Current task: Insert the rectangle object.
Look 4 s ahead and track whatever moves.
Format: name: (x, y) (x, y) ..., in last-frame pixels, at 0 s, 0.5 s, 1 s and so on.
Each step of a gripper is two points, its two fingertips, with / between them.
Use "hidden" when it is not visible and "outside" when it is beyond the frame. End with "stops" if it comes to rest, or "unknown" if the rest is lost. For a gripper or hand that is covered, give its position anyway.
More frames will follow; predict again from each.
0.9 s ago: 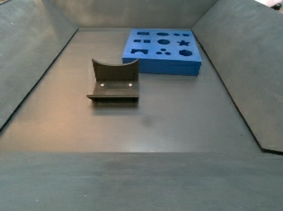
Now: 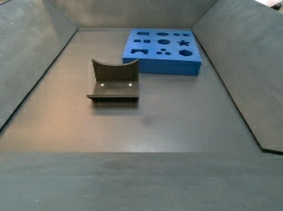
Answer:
light blue rectangular block: hidden hidden hidden hidden (149, 4) (149, 9) (147, 14) (145, 17) (144, 19)
robot gripper: outside outside outside outside outside outside (146, 10)/(147, 8) (144, 15)/(145, 13) (143, 18)/(144, 15)

